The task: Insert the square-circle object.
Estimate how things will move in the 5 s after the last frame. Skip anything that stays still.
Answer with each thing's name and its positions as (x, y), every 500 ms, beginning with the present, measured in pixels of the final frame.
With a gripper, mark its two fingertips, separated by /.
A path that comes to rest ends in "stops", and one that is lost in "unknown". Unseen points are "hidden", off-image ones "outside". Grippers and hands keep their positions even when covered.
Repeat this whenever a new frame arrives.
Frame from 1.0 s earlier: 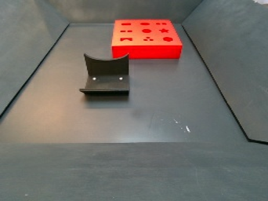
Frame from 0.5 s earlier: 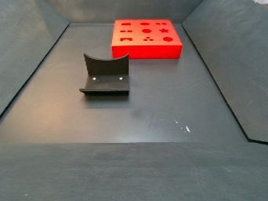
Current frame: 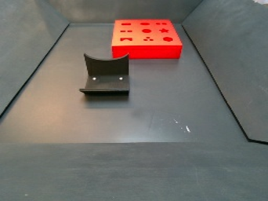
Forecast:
blue square-circle peg: hidden hidden hidden hidden (160, 5) (160, 9) (161, 10) stops
robot gripper: outside outside outside outside (153, 1)/(167, 2) (154, 7)/(167, 7) (154, 9)/(168, 9) (156, 8)/(169, 8) (157, 7)/(170, 7) (157, 8)/(170, 8) (157, 9)/(170, 9)

